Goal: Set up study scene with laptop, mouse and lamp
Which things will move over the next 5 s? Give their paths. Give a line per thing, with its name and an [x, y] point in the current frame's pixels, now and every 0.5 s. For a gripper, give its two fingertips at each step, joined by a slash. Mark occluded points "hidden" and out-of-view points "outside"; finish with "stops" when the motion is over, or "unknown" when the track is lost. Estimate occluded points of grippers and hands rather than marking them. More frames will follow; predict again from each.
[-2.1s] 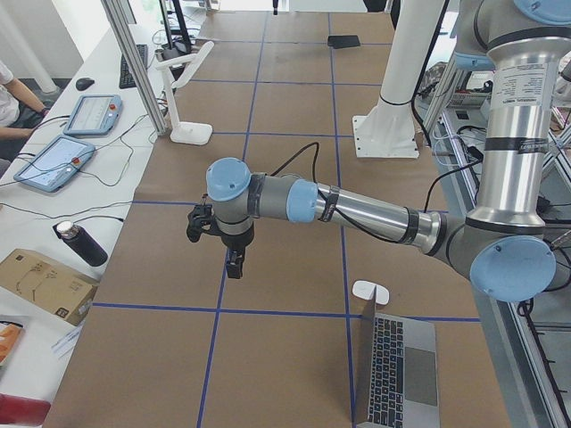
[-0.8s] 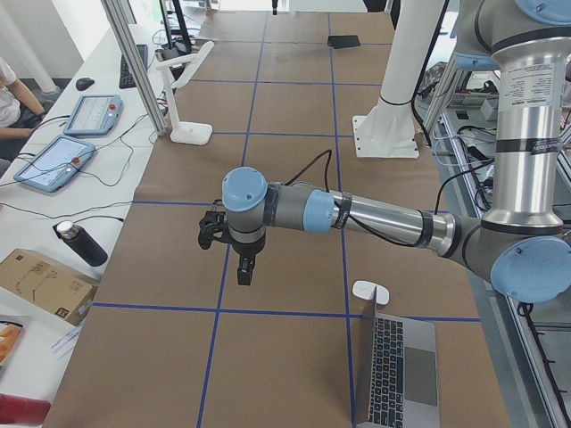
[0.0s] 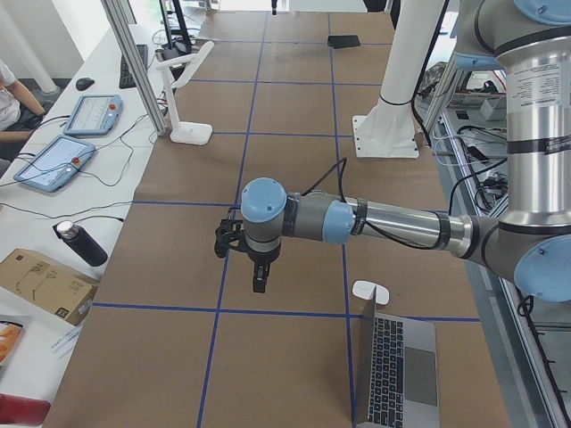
grey laptop: [396, 367] [396, 367] [396, 367] [396, 367] [396, 367] [396, 367] [396, 367] [396, 367] [378, 365] [353, 360] [302, 345]
robot's left gripper: [260, 286]/[265, 255] [297, 295]/[297, 262] [343, 325]/[328, 290] [378, 339]/[350, 310] [385, 342]/[352, 320] [388, 357]/[355, 337] [384, 360]/[352, 339] [384, 355]/[353, 336] [365, 332]/[361, 329] [348, 303]/[346, 302] [303, 281]/[302, 280]
robot's right gripper: [276, 15]/[277, 7] [274, 17]/[275, 9] [273, 23]/[272, 15] [273, 25]/[271, 18] stops

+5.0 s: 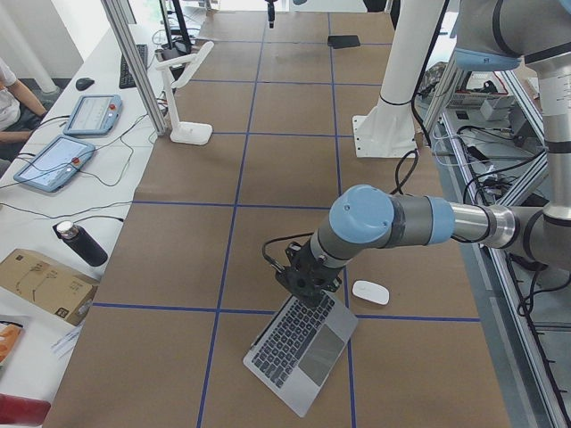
grey laptop: [301, 345] [284, 278] [267, 210] [251, 143] [253, 133] [257, 127] [258, 126] [255, 129] stops
robot's left gripper: [301, 279]/[300, 278] [238, 204]/[236, 203] [223, 125]/[222, 124] [241, 86]/[240, 85] [245, 69]/[244, 69] [244, 71]/[243, 71] [236, 80]/[235, 79] [232, 89]/[231, 88] [231, 91]/[230, 91] [238, 94]/[223, 89] [249, 105]/[229, 93]

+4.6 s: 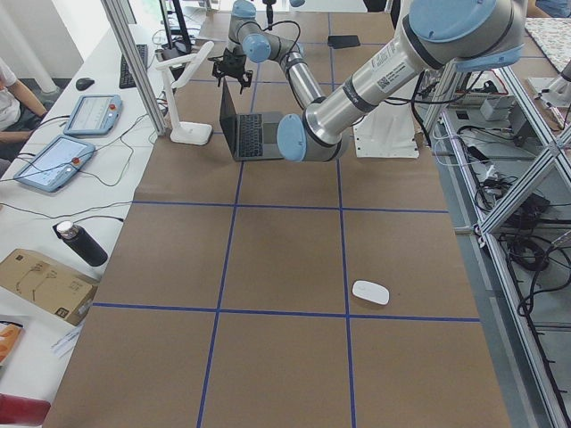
robot's left gripper: [240, 94]/[221, 88] [253, 109]/[233, 96] [266, 136]/[254, 118] [261, 147]/[254, 128] [260, 146]/[253, 127] [260, 143]/[252, 124] [260, 142]/[252, 123] [259, 143]/[251, 124] [257, 143]/[248, 124] stops
robot's right gripper: [271, 30]/[271, 23] [272, 29]/[271, 22] [285, 30]/[283, 24] [306, 32]/[303, 28] [321, 38]/[317, 36] [326, 40]/[321, 38] [329, 40]/[321, 40] [329, 40]/[320, 40] [329, 36]/[320, 38] [332, 33]/[323, 35] [333, 33]/[324, 37]

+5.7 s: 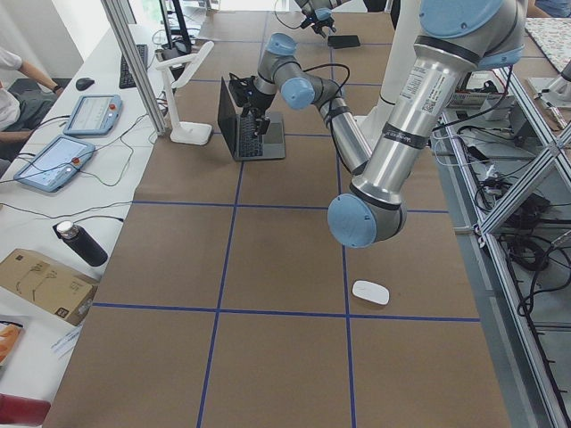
robot's left gripper: [253, 138]/[244, 118] [253, 136]/[244, 117] [253, 134]/[244, 115] [253, 129]/[245, 109] stops

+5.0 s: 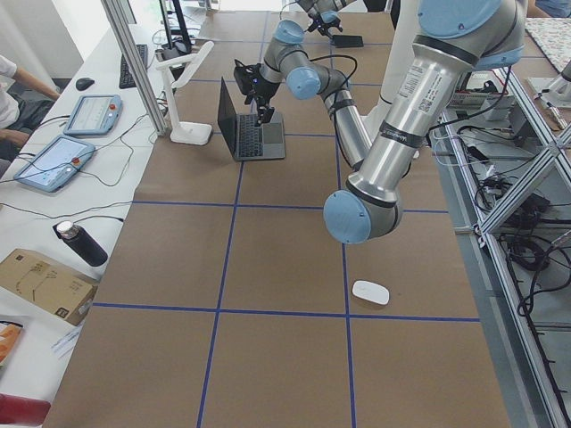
black mouse pad: [347, 41] [347, 41] [347, 41] [347, 41] [347, 41] [347, 40] [347, 40] [346, 40] [340, 41] [334, 41] hidden
robot's right gripper: [344, 31]/[334, 38] [345, 32]/[335, 38] [347, 32]/[338, 38] [347, 33]/[339, 39] [346, 34]/[338, 41] [346, 35]/[338, 41] [346, 38]/[342, 41] [344, 40]/[344, 40] [342, 38]/[342, 38] [326, 34]/[325, 34] [302, 32]/[302, 33]

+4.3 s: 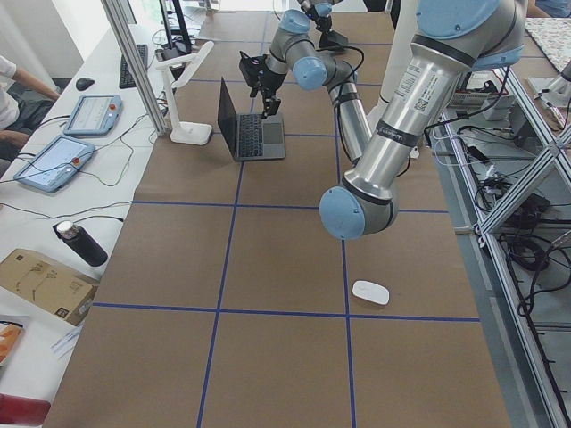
black mouse pad: [334, 41] hidden hidden hidden [280, 86] [278, 88] [274, 93] stops
robot's right gripper: [334, 36]/[334, 36] [310, 31]/[309, 31] [292, 41]/[292, 41] [283, 58]/[283, 58] [278, 71]/[278, 71] [271, 78]/[271, 78] [265, 84]/[265, 84] [261, 87]/[261, 87] [257, 84]/[257, 86] [250, 81]/[252, 83] [249, 67]/[250, 68]

